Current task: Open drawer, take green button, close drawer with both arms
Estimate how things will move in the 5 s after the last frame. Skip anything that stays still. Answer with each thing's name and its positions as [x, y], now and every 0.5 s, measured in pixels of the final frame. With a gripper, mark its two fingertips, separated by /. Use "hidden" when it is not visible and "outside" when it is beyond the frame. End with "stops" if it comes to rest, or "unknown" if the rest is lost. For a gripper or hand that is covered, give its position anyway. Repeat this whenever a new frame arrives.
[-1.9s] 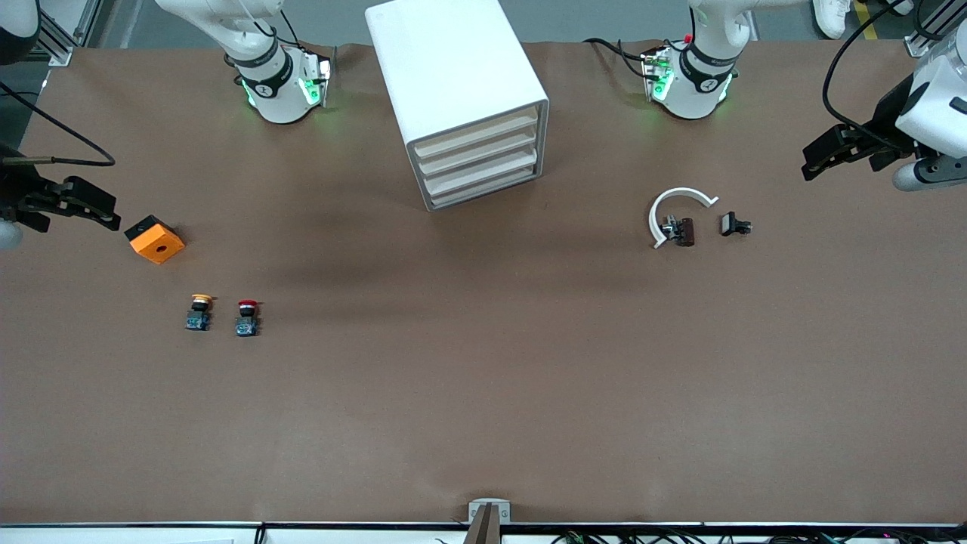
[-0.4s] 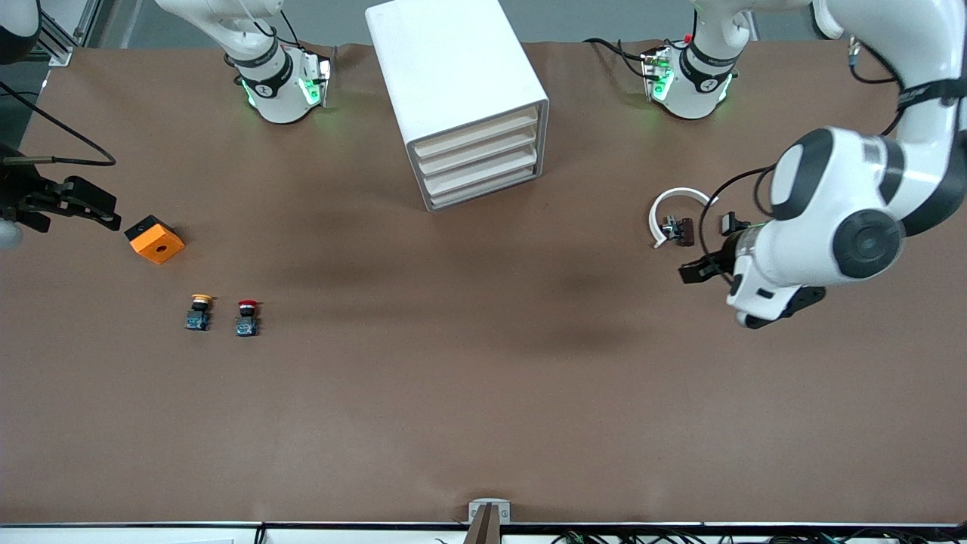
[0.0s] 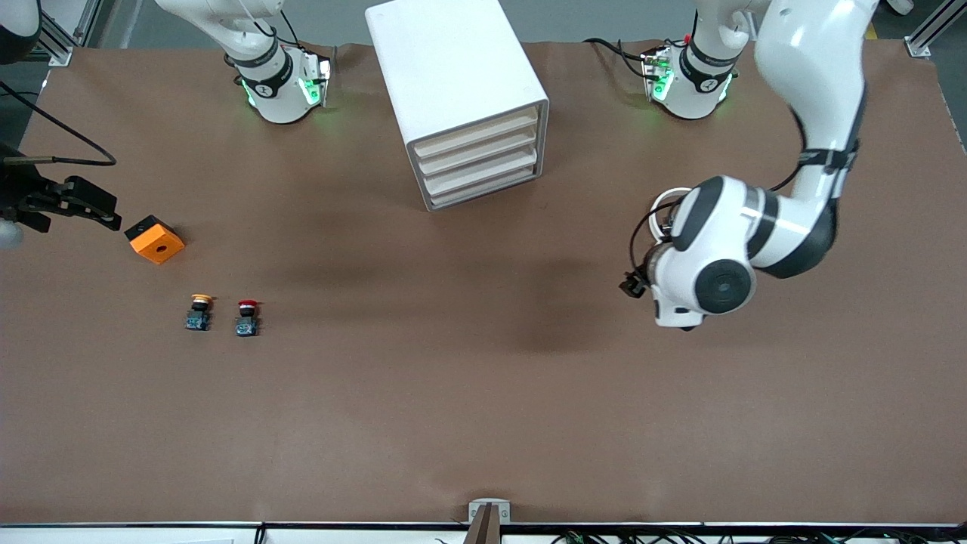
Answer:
white drawer: [467, 134] [467, 134] [467, 134] [467, 134] [467, 134] [467, 135] [470, 143] [480, 164] [492, 194] [499, 213] [499, 213]
green push button: hidden hidden hidden hidden hidden hidden hidden [483, 184] [498, 217] [503, 239] [503, 239]
robot's left gripper: [629, 274]/[661, 242] [579, 264]/[597, 228] [529, 227]/[533, 192] [502, 204]/[502, 172] [494, 186]/[493, 163] [488, 173]/[487, 158] [486, 163]/[486, 161] [502, 198]/[502, 196] [519, 234]/[519, 223] [546, 285]/[546, 251] [591, 316]/[594, 275]
robot's right gripper: [51, 226]/[116, 225] [52, 226]/[118, 225] [52, 226]/[118, 225] [52, 226]/[118, 225] [53, 226]/[118, 225] [53, 226]/[118, 225] [63, 228]/[129, 224] [80, 229]/[146, 224] [217, 198]/[274, 211] [381, 155]/[425, 183] [468, 189]/[497, 222]

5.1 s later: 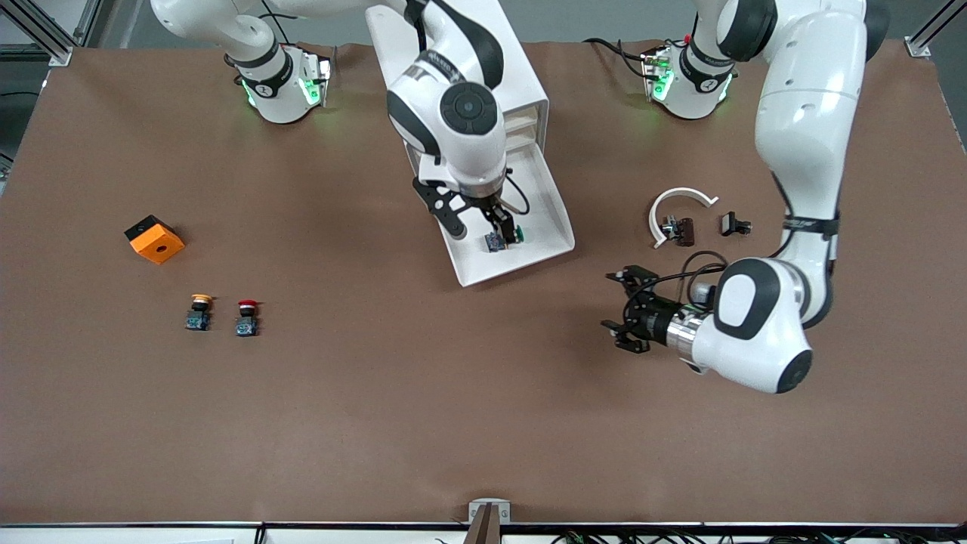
white drawer: [499, 213] [499, 213] [499, 213] [499, 213] [499, 213] [499, 213] [499, 213] [498, 211] [487, 183] [475, 156] [467, 134]
green push button: [503, 239] [503, 239] [503, 239] [503, 239] [503, 239] [503, 239] [500, 239] [402, 246] [364, 268] [326, 290] [296, 308]
robot's left gripper: [604, 320]/[609, 277] [683, 330]/[696, 285] [714, 323]/[742, 281] [709, 311]/[751, 280] [676, 304]/[723, 289] [616, 306]/[660, 299] [577, 310]/[618, 303] [528, 299]/[565, 288] [493, 266]/[529, 253] [473, 218]/[508, 205] [463, 198]/[497, 185]
robot's right gripper: [470, 197]/[497, 230] [467, 221]/[489, 255] [471, 228]/[490, 262] [480, 224]/[499, 258] [484, 224]/[503, 257] [491, 236]/[500, 251] [490, 234]/[499, 249] [388, 251]/[406, 262] [297, 290]/[318, 293] [278, 324]/[297, 324] [287, 318]/[305, 317]

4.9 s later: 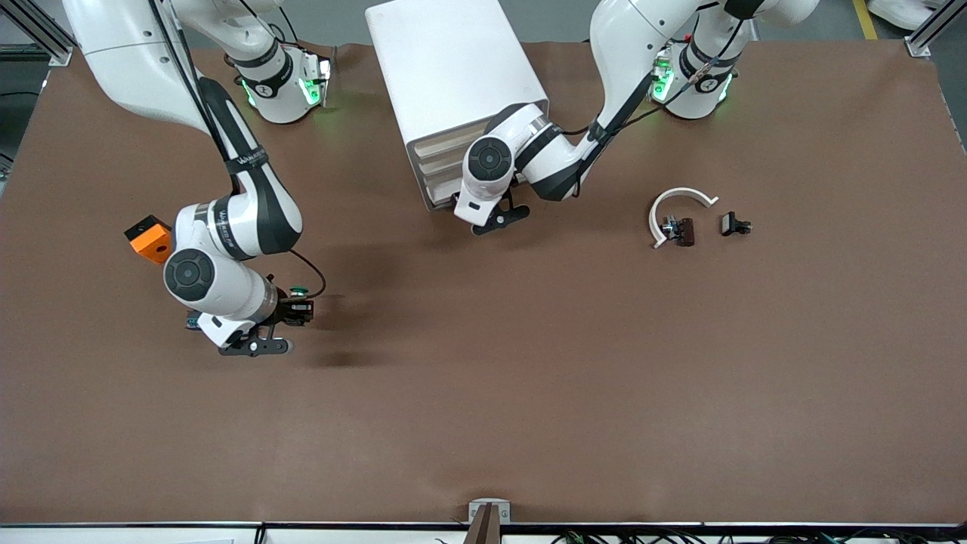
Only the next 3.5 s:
robot's left gripper: [465, 201]/[499, 188] [462, 194]/[495, 179] [481, 247]/[513, 225] [602, 329]/[633, 297] [688, 319]/[731, 294] [775, 251]/[834, 236] [806, 195]/[868, 184] [809, 165]/[874, 158]
robot's right gripper: [287, 318]/[305, 317] [279, 326]/[296, 325] [282, 331]/[299, 330] [258, 327]/[298, 324] [207, 290]/[256, 286] [141, 244]/[197, 240] [79, 225]/[139, 222] [64, 223]/[128, 219]

